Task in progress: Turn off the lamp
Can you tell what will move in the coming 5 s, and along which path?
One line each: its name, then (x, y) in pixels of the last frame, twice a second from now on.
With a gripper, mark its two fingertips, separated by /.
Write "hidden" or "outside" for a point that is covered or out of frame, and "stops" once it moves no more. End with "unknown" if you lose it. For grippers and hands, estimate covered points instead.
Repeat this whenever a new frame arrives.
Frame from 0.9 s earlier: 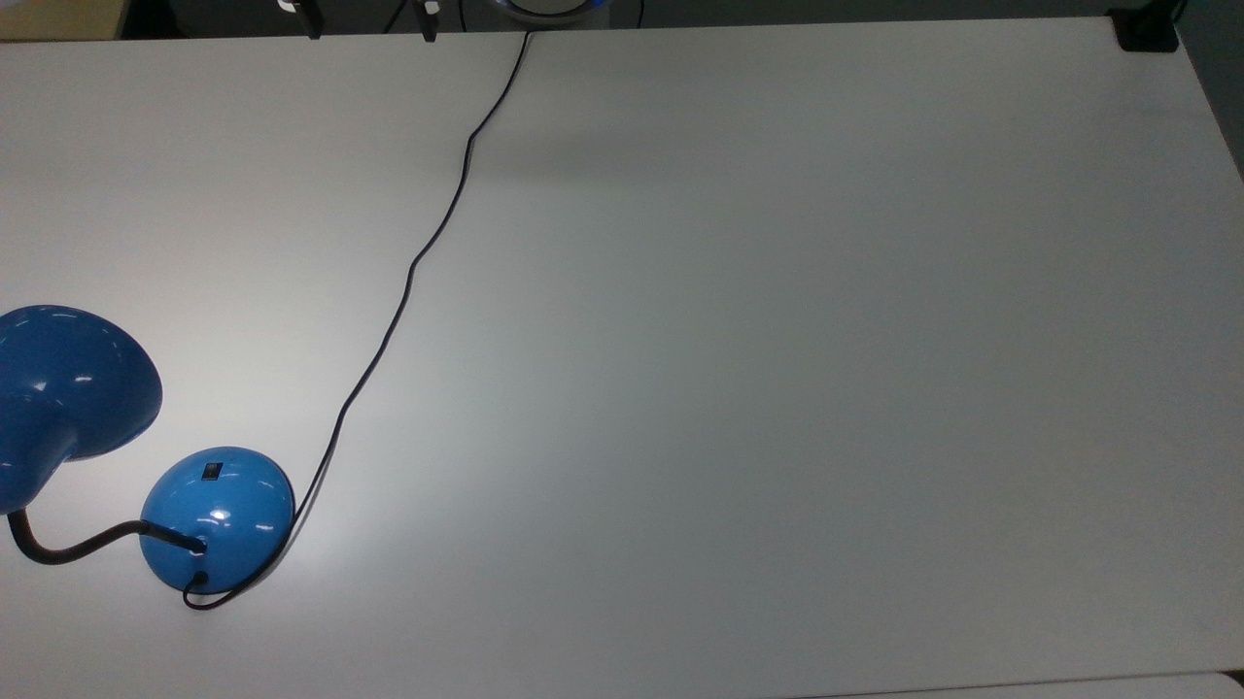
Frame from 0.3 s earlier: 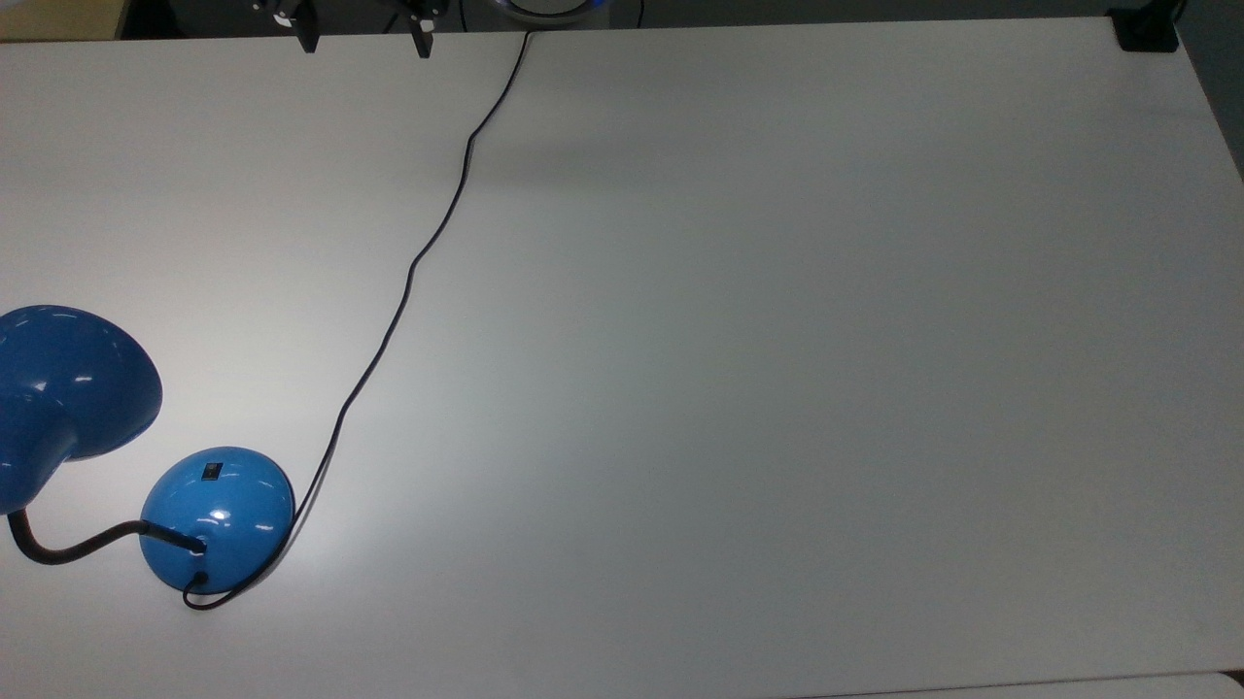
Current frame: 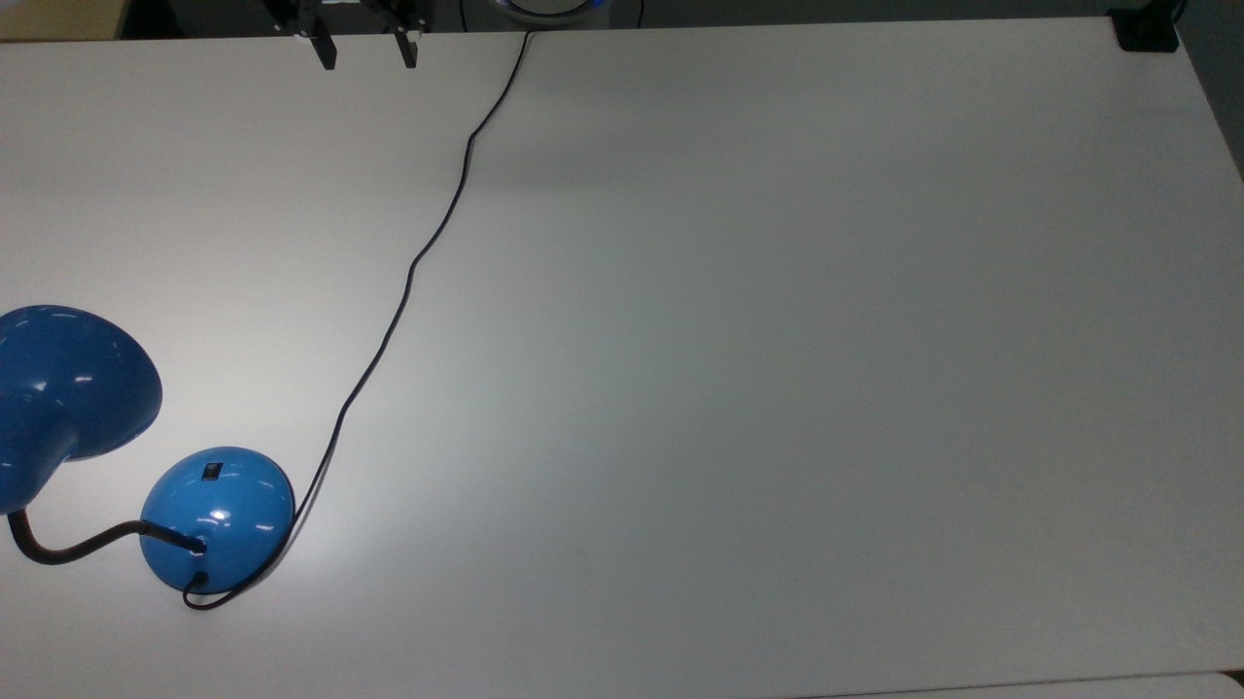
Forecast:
gripper: (335, 64)/(408, 62) (307, 154)/(308, 154) (228, 311)/(229, 311) (204, 406)/(205, 406) (197, 439)/(198, 439) (205, 450)/(206, 450) (208, 457)/(209, 457) (209, 457)/(210, 457) (208, 456)/(209, 456) (305, 336)/(307, 337) (338, 68)/(412, 75)

